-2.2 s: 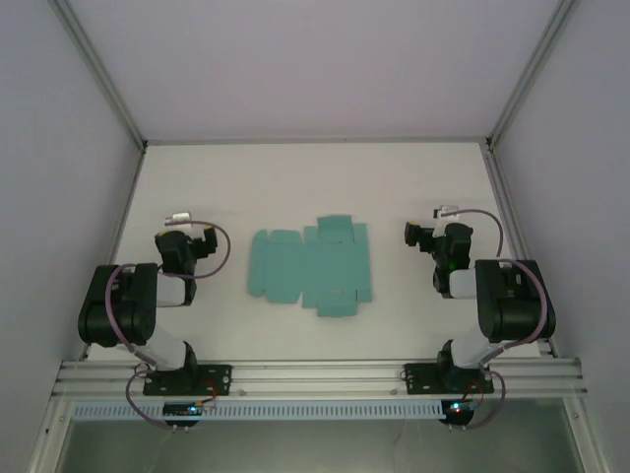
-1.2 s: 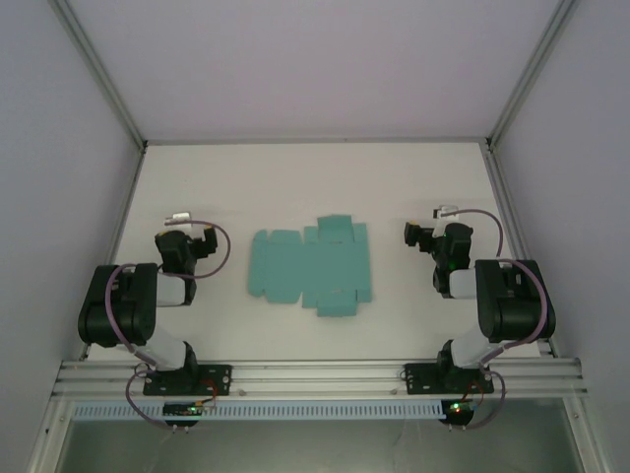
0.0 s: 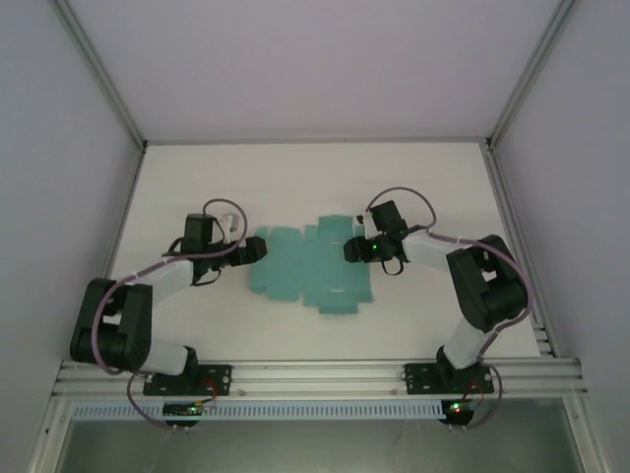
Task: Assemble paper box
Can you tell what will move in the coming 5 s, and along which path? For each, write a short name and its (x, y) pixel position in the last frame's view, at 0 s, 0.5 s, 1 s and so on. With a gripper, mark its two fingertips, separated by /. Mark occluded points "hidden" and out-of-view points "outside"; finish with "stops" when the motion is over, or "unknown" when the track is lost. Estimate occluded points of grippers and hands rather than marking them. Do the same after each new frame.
teal paper box: (314, 265) (314, 258) (312, 225) (310, 216) (309, 214) (315, 228) (326, 248) (333, 241) (329, 227) stops
robot's left gripper: (242, 248)/(266, 244) (271, 247)/(271, 247) (262, 215)/(263, 215) (259, 209)/(260, 209) (257, 209)/(257, 209) (234, 216)/(255, 212) (225, 227)/(253, 220) (236, 220)/(263, 213) (240, 209)/(264, 205) (281, 212)/(292, 215) (296, 210)/(305, 214)
robot's right gripper: (345, 251)/(359, 250) (343, 244)/(358, 243) (365, 219)/(382, 219) (364, 225)/(372, 224) (372, 218)/(380, 216) (363, 222)/(363, 222) (355, 213)/(356, 213) (340, 199)/(340, 199) (338, 193)/(338, 193) (339, 196)/(339, 196) (341, 198)/(341, 198)

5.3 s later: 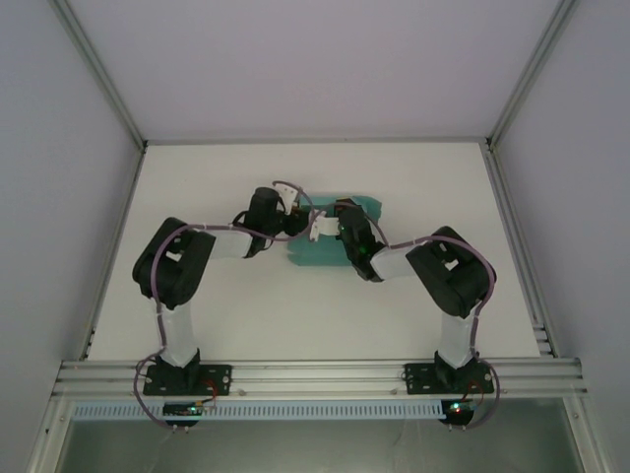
teal paper box: (332, 228) (326, 236) (321, 245) (321, 248) (322, 249) (319, 246) (316, 238) (314, 231) (309, 227) (306, 236) (308, 243)
robot's left gripper: (299, 205)/(309, 209) (302, 202)/(303, 202) (305, 211)/(306, 211) (311, 218)/(312, 219) (305, 219)/(311, 222) (312, 217)/(312, 217) (300, 210)/(301, 210) (304, 213)/(304, 213) (296, 202)/(297, 202) (292, 213)/(296, 213) (287, 226)/(293, 226)
robot's right gripper: (339, 199)/(339, 199) (339, 212)/(344, 195) (341, 214)/(365, 193) (318, 218)/(336, 204) (318, 221)/(336, 207) (321, 216)/(338, 206) (351, 224)/(372, 209) (350, 215)/(350, 215) (347, 209)/(348, 209) (344, 219)/(344, 218) (340, 228)/(341, 228)

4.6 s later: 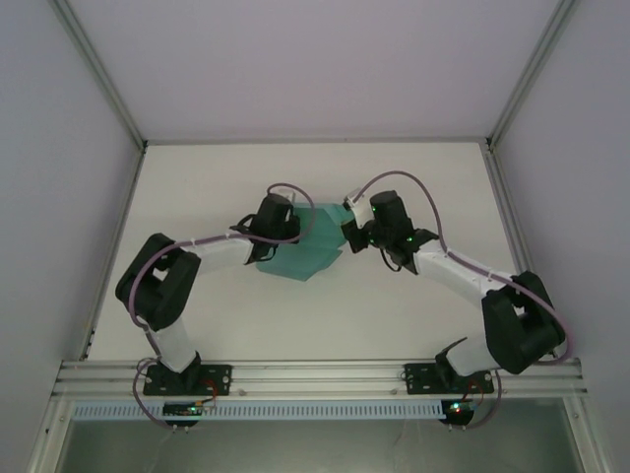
teal paper box: (305, 238) (308, 244) (307, 243) (306, 242) (305, 241) (305, 238) (304, 236) (303, 237) (300, 235) (296, 224) (293, 213)
robot's left gripper: (291, 218)/(295, 218) (285, 226)/(292, 227) (288, 223)/(288, 223) (283, 218)/(284, 218) (281, 216)/(282, 216) (281, 217)/(282, 217) (278, 212)/(279, 212) (279, 212)/(279, 213) (277, 212)/(279, 212) (270, 206)/(271, 206) (261, 190)/(262, 189)
robot's right gripper: (342, 223)/(343, 223) (340, 229)/(340, 228) (338, 228)/(339, 228) (346, 227)/(357, 222) (344, 214)/(376, 203) (329, 205)/(361, 197) (350, 232)/(383, 225) (338, 226)/(370, 219) (329, 223)/(360, 215) (332, 227)/(360, 226) (326, 221)/(326, 221)

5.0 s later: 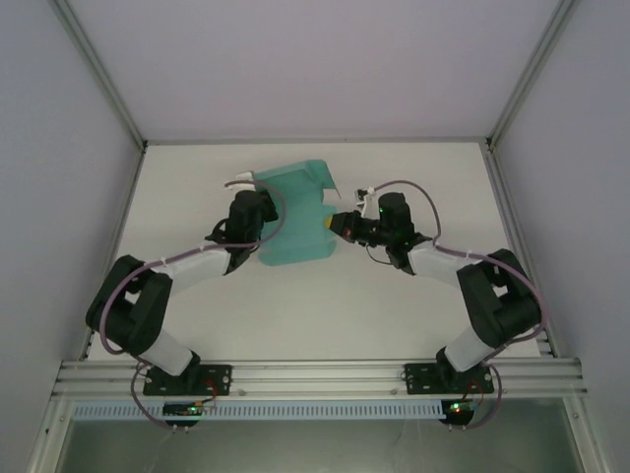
teal paper box: (293, 213) (289, 214) (286, 219) (290, 232) (295, 230) (314, 223) (320, 224) (325, 223) (328, 223) (331, 223) (326, 224)
robot's left gripper: (261, 189)/(262, 189) (260, 177)/(261, 177) (262, 193)/(263, 193) (273, 205)/(274, 205) (277, 204)/(278, 204) (282, 206)/(283, 206) (287, 207)/(288, 207) (291, 206)/(292, 206) (293, 205)/(294, 205) stops
robot's right gripper: (325, 221)/(325, 221) (322, 204)/(322, 205) (363, 197)/(387, 199) (336, 220)/(350, 212) (322, 222)/(332, 215) (334, 203)/(334, 203) (336, 197)/(340, 197) (343, 196)/(345, 196) (347, 195)/(348, 195) (354, 196)/(355, 197) (346, 195)/(354, 194)

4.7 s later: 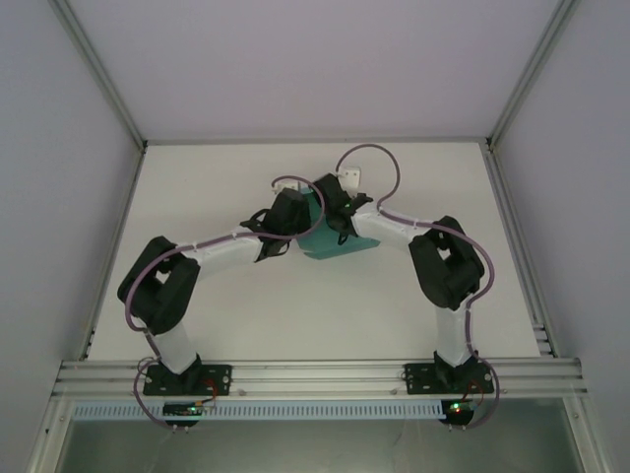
teal paper box: (332, 223) (322, 225) (304, 225) (303, 262) (312, 276) (318, 276) (318, 276) (318, 276) (310, 267) (297, 253) (309, 238)
robot's left gripper: (299, 207)/(300, 207) (293, 208)/(294, 208) (288, 197)/(289, 198) (314, 249)/(314, 251) (315, 250)/(315, 252) (317, 236)/(318, 261) (305, 181)/(323, 214) (203, 220)/(239, 220) (202, 237)/(236, 233) (205, 238)/(239, 233) (207, 234)/(240, 230)
robot's right gripper: (351, 195)/(353, 195) (339, 202)/(354, 199) (341, 200)/(376, 195) (391, 223)/(427, 229) (401, 234)/(436, 243) (398, 236)/(433, 243) (376, 237)/(407, 232) (315, 241)/(321, 222) (316, 258)/(317, 249) (318, 250)/(319, 249) (337, 250)/(339, 249)

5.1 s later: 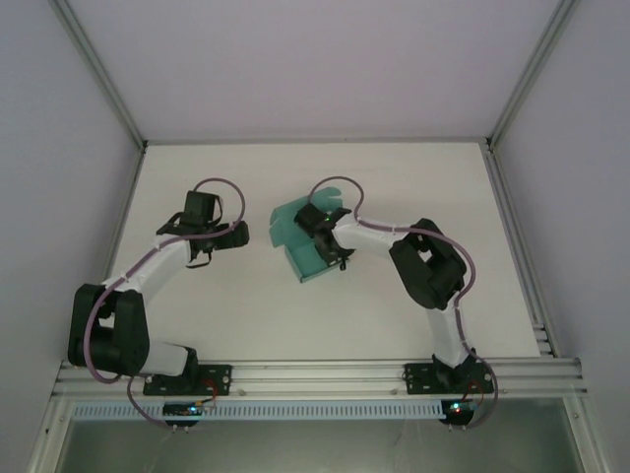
teal paper box: (312, 236) (316, 230) (329, 225) (333, 227) (333, 229) (333, 229) (334, 225) (328, 207) (328, 204) (326, 216) (322, 226)
robot's left gripper: (207, 234)/(241, 230) (208, 232)/(241, 228) (208, 231)/(241, 227) (229, 220)/(260, 221) (278, 199)/(301, 218) (298, 206)/(305, 214) (304, 209)/(304, 209) (307, 183)/(307, 183) (307, 188)/(307, 188) (304, 211)/(313, 212) (288, 219)/(316, 222)
robot's right gripper: (340, 250)/(342, 249) (343, 245)/(345, 244) (357, 244)/(359, 244) (344, 243)/(365, 244) (346, 210)/(380, 198) (352, 203)/(367, 193) (359, 201)/(359, 201) (354, 186)/(354, 187) (349, 185)/(350, 185) (346, 197)/(347, 197) (341, 211)/(342, 211)

